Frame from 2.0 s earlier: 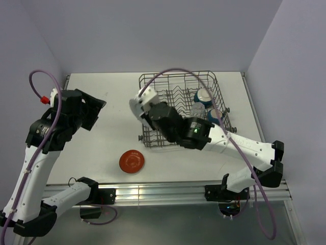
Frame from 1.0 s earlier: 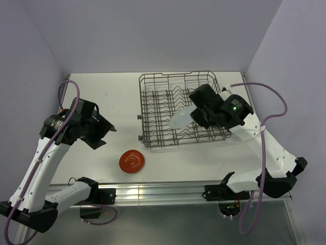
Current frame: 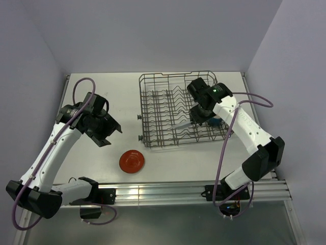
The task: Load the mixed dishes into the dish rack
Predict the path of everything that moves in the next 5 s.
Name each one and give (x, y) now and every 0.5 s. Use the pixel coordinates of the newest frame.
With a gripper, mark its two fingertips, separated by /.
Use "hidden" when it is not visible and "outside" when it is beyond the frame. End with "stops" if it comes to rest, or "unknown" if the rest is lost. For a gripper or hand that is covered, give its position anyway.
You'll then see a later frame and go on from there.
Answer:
pale blue plate: (184, 125) (182, 126) (185, 124) (185, 124) (186, 124) (185, 121) (184, 118) stops
robot's left gripper: (110, 143)/(121, 132) (112, 142)/(123, 131) (113, 142)/(124, 132) (114, 142)/(126, 132) (115, 141)/(126, 132) (116, 141)/(127, 131) (116, 141)/(126, 131) (114, 144)/(125, 134) (120, 126)/(131, 117) (151, 103)/(162, 100) (162, 100)/(174, 103)
robot's right gripper: (194, 123)/(194, 123) (190, 123)/(190, 123) (193, 123)/(193, 123) (194, 122)/(194, 122) (194, 120)/(195, 121) (193, 109)/(196, 114) (192, 100)/(196, 106) (196, 95)/(201, 102) (188, 95)/(197, 98) (191, 116)/(202, 118) (191, 114)/(201, 117)

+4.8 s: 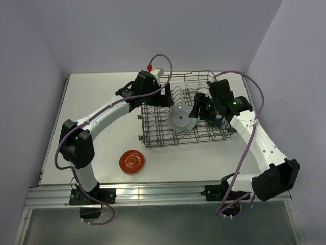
pale blue plate: (182, 118) (182, 118) (182, 118) (182, 118) (182, 118) (183, 119) (183, 119) (182, 120) (181, 117) (183, 104) (171, 104)
robot's left gripper: (159, 102)/(173, 103) (162, 99)/(171, 102) (169, 107)/(174, 110) (170, 107)/(175, 110) (172, 110)/(176, 112) (178, 115)/(181, 117) (181, 120)/(181, 121) (180, 122)/(180, 123) (178, 121)/(178, 122) (181, 106)/(181, 107) (168, 101)/(169, 99)
robot's right gripper: (190, 116)/(200, 118) (194, 115)/(203, 118) (197, 114)/(205, 118) (198, 116)/(207, 119) (198, 114)/(207, 118) (199, 116)/(208, 120) (200, 117)/(209, 121) (201, 119)/(209, 123) (201, 119)/(209, 123) (203, 116)/(211, 120) (198, 113)/(209, 110)

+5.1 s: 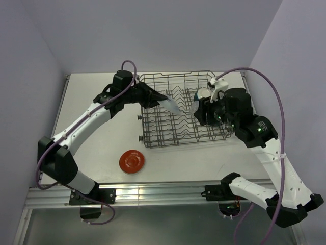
pale blue plate: (169, 104) (171, 99) (171, 101) (183, 89) (187, 93) (177, 94) (172, 99) (169, 102) (167, 103) (179, 109) (183, 117)
robot's left gripper: (166, 100)/(167, 98) (168, 96)/(168, 93) (168, 98)/(168, 96) (182, 86)/(182, 84) (186, 92)/(186, 89) (173, 89)/(173, 87) (171, 97)/(171, 95) (169, 97)/(169, 95) (162, 111)/(163, 91) (131, 107)/(127, 86) (120, 110)/(116, 91)
robot's right gripper: (195, 113)/(205, 109) (193, 113)/(201, 105) (200, 108)/(206, 103) (211, 112)/(217, 108) (212, 109)/(218, 105) (186, 113)/(190, 107) (178, 103)/(180, 99) (175, 99)/(175, 99) (174, 99)/(174, 99) (184, 104)/(184, 104) (189, 111)/(189, 111)

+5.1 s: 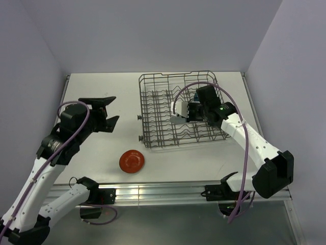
robot's left gripper: (117, 116)/(114, 97) (112, 123)/(109, 107) (114, 126)/(111, 111) (114, 128)/(111, 113) (115, 128)/(112, 113) (113, 129)/(111, 113) (109, 138)/(112, 123) (120, 157)/(126, 146) (118, 162)/(125, 149) (114, 165)/(120, 153) (116, 164)/(121, 155)
robot's right gripper: (189, 113)/(189, 113) (187, 115)/(187, 115) (188, 115)/(188, 115) (188, 120)/(188, 120) (188, 119)/(188, 116) (186, 120)/(187, 109) (182, 118)/(186, 100) (175, 105)/(184, 88) (165, 113)/(179, 102) (175, 113)/(190, 101) (184, 115)/(200, 104)

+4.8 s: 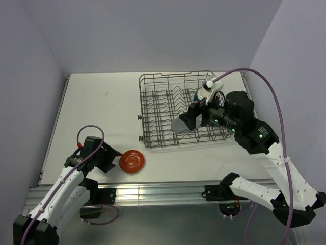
red saucer: (132, 161) (133, 161) (133, 161) (133, 158) (133, 156) (134, 154) (135, 153) (130, 147) (131, 137) (135, 128) (138, 130)
robot's left gripper: (114, 165)/(121, 154) (118, 162)/(121, 154) (123, 156)/(125, 151) (120, 162)/(123, 156) (120, 165)/(124, 157) (125, 161)/(128, 155) (127, 157)/(127, 157) (122, 150)/(122, 150) (115, 135)/(115, 135) (123, 129)/(123, 129) (126, 129)/(126, 129)
robot's right gripper: (180, 115)/(195, 104) (187, 116)/(203, 104) (188, 117)/(204, 105) (187, 118)/(204, 106) (187, 120)/(203, 108) (189, 120)/(206, 109) (187, 118)/(204, 108) (177, 118)/(193, 109) (167, 116)/(180, 107) (155, 120)/(162, 113) (152, 127)/(155, 123)

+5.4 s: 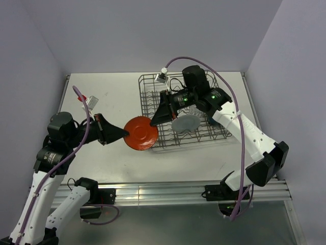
red saucer: (141, 133) (142, 136) (148, 140) (170, 132) (188, 125) (196, 124) (193, 125) (192, 126) (191, 128) (191, 129) (191, 131)
robot's left gripper: (128, 132)/(128, 132) (130, 133)/(130, 133) (124, 129)/(132, 129) (112, 130)/(124, 127) (113, 136)/(124, 132) (113, 137)/(125, 133) (113, 137)/(125, 133) (114, 138)/(125, 134) (114, 139)/(125, 135) (114, 140)/(125, 136) (116, 140)/(126, 136)
robot's right gripper: (149, 125)/(150, 124) (147, 128)/(147, 128) (152, 132)/(152, 132) (174, 124)/(174, 124) (196, 124)/(196, 124) (197, 118)/(197, 118) (193, 119)/(193, 119) (191, 121)/(191, 121) (190, 122)/(190, 122) (190, 126)/(190, 123) (187, 129)/(188, 117)

